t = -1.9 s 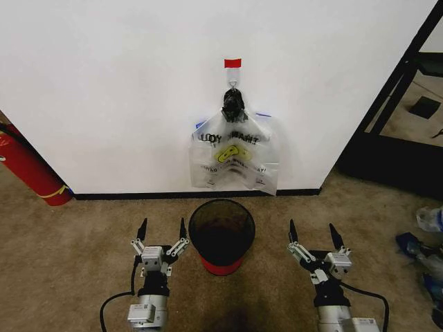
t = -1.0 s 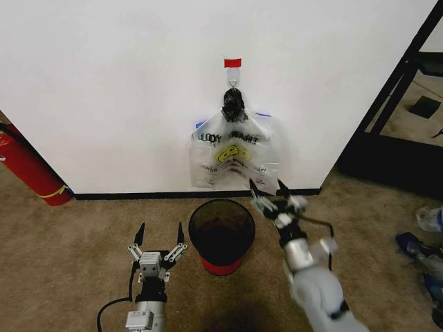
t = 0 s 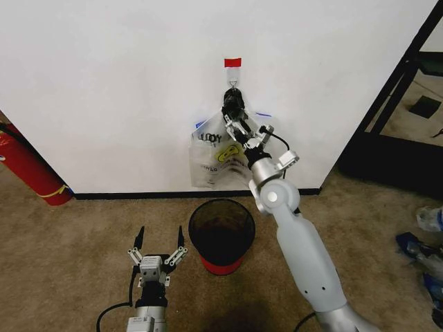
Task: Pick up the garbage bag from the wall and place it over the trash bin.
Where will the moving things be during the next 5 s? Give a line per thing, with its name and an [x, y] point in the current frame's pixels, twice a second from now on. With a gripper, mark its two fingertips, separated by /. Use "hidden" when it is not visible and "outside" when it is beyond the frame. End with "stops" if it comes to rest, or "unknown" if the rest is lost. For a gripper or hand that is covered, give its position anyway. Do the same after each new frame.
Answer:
translucent plastic bag with blue-taped handles: [234, 151] [234, 151] [234, 151] [235, 151] [237, 151] [239, 156] [242, 165] [251, 176] [253, 178] [246, 176] [247, 177]
robot's right gripper: [240, 118]/[225, 109] [236, 115]/[228, 109] [236, 112]/[236, 112] [241, 117]/[241, 117] [244, 143]/[244, 143] [247, 167]/[247, 167] [249, 187]/[249, 187] [252, 210]/[252, 210] [256, 231]/[256, 231] [255, 245]/[255, 245] [258, 252]/[257, 253]

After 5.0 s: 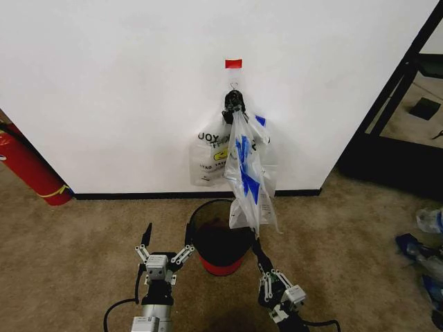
translucent plastic bag with blue-taped handles: [247, 177] [248, 173] [249, 171] [252, 171] [253, 170] [253, 170] [250, 169] [243, 167] [238, 165] stops
robot's left gripper: [152, 225]/[186, 225] [155, 223]/[188, 224] [162, 207]/[195, 210] [201, 178]/[231, 187] [243, 168]/[272, 184] [241, 163]/[262, 176] [243, 168]/[250, 172] [237, 165]/[237, 165] [233, 165]/[233, 165] [242, 166]/[242, 166] [240, 166]/[241, 166]
robot's right gripper: [258, 252]/[257, 253] [262, 239]/[262, 240] [278, 221]/[277, 221] [275, 223]/[275, 223] [280, 221]/[280, 221] [280, 219]/[280, 219] [279, 217]/[279, 217] [283, 214]/[278, 215] [314, 196]/[290, 202] [298, 176]/[270, 185] [278, 165]/[254, 173]

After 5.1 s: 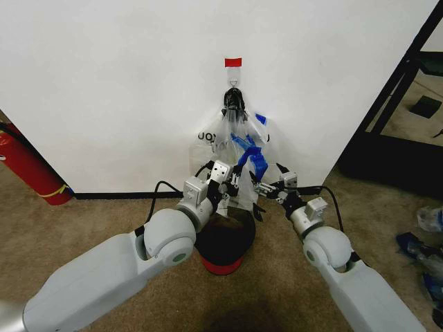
translucent plastic bag with blue-taped handles: [239, 165] [239, 165] [239, 166] [241, 169] [243, 175] [245, 182] [248, 189] [235, 188] [222, 188] [220, 201] [222, 212]
robot's left gripper: [240, 166]/[240, 166] [239, 164]/[239, 164] [235, 163]/[235, 163] [220, 165]/[220, 166] [210, 185]/[210, 186] [210, 180]/[210, 180] [211, 163]/[211, 163] [199, 160]/[199, 160] [193, 172]/[193, 172] [188, 203]/[188, 203] [188, 215]/[188, 215]
robot's right gripper: [277, 165]/[253, 173] [265, 166]/[254, 169] [264, 165]/[264, 165] [280, 183]/[280, 183] [286, 194]/[286, 194] [291, 183]/[291, 183] [294, 167]/[294, 167] [267, 160]/[267, 160] [248, 174]/[248, 174] [239, 206]/[239, 206] [260, 220]/[260, 220]

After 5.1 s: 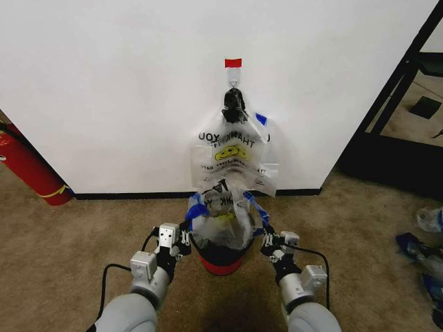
translucent plastic bag with blue-taped handles: [224, 214] [223, 219] [219, 226] [220, 234] [223, 237] [227, 243] [229, 239] [230, 234] stops
robot's left gripper: [188, 219]/[188, 219] [183, 236]/[184, 236] [178, 244]/[179, 244] [177, 259]/[178, 259] [180, 264]/[180, 264] [181, 260]/[181, 260] [186, 251]/[187, 251] [171, 245]/[185, 247] [165, 238]/[196, 244] [187, 211]/[215, 223] [186, 187]/[209, 196]
robot's right gripper: [263, 222]/[263, 222] [267, 228]/[267, 228] [264, 237]/[264, 237] [263, 239]/[263, 239] [264, 245]/[264, 245] [270, 243]/[270, 243] [269, 236]/[269, 236] [284, 233]/[274, 232] [302, 231]/[277, 231] [305, 209]/[279, 214] [299, 204]/[276, 213]

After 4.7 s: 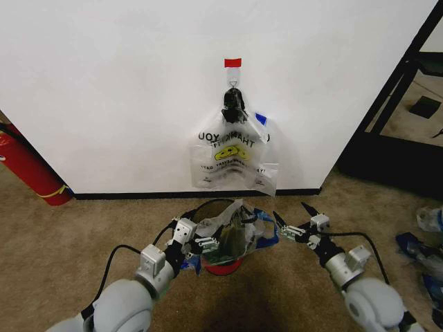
translucent plastic bag with blue-taped handles: [229, 235] [229, 235] [230, 233] [232, 231] [233, 228] [234, 224] [231, 221] [229, 221] stops
black mesh trash bin with red base: [221, 236] [221, 236] [222, 235] [223, 233] [223, 230] [222, 228] [219, 227] [217, 227] stops
robot's left gripper: [197, 211]/[222, 225] [189, 184]/[211, 192] [196, 200]/[215, 206] [203, 202]/[212, 204] [203, 204]/[203, 204] [195, 206]/[195, 206] [187, 212]/[187, 212] [189, 219]/[189, 219] [183, 215]/[193, 212] [169, 190]/[197, 194] [156, 188]/[188, 194]
robot's right gripper: [299, 203]/[276, 212] [302, 206]/[279, 215] [303, 204]/[280, 213] [306, 202]/[282, 209] [307, 202]/[283, 209] [310, 210]/[286, 214] [308, 218]/[284, 222] [304, 221]/[280, 225] [303, 219]/[278, 224] [294, 210]/[270, 209] [271, 204]/[247, 207]

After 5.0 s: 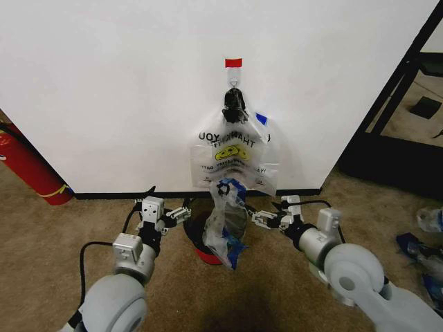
translucent plastic bag with blue-taped handles: [226, 221] [226, 221] [226, 221] [226, 221] [226, 221] [226, 222] [227, 223] [227, 224] [238, 220] [241, 217] [238, 219]
black mesh trash bin with red base: [215, 226] [215, 226] [215, 226] [215, 226] [215, 226] [215, 227] [215, 227] [215, 228] [224, 222] [225, 222] [221, 226]
robot's left gripper: [156, 188]/[188, 194] [157, 189]/[188, 194] [157, 192]/[188, 197] [157, 195]/[188, 200] [158, 198]/[189, 203] [157, 199]/[189, 203] [157, 198]/[189, 202] [158, 198]/[189, 203] [161, 191]/[192, 198] [190, 190]/[219, 199] [200, 193]/[227, 200]
robot's right gripper: [271, 204]/[247, 207] [261, 208]/[237, 210] [256, 212]/[231, 212] [255, 214]/[231, 210] [256, 220]/[235, 216] [251, 224]/[231, 219] [245, 224]/[236, 222] [241, 223]/[240, 223] [250, 218]/[249, 218] [260, 214]/[259, 214] [250, 214]/[250, 214]

